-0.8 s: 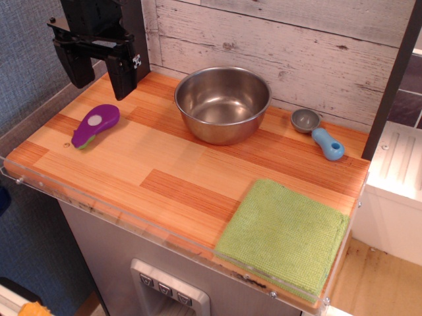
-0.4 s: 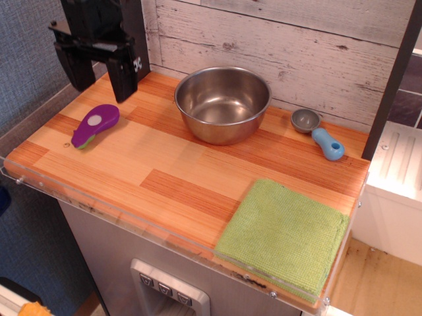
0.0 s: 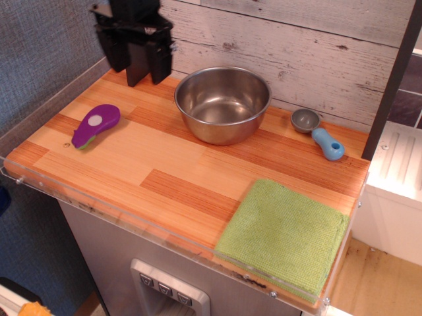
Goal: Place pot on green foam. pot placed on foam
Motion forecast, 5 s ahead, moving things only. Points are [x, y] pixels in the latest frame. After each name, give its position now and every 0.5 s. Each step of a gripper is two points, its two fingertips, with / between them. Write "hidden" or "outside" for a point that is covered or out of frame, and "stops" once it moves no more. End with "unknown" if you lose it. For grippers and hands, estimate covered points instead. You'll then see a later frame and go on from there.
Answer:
stainless steel pot: [223, 105] [221, 105] [220, 106] [224, 109] [230, 111] [247, 134] [272, 171] [278, 188] [284, 205] [282, 212] [278, 212]
black robot gripper: [119, 70]/[158, 83] [137, 88]/[173, 100] [156, 100]/[188, 111] [174, 112]/[190, 118] [181, 110]/[191, 114] [191, 126]/[200, 131] [204, 157]/[214, 164] [211, 173]/[222, 180] [219, 190]/[231, 197] [216, 193]/[234, 200] [187, 168]/[218, 178]

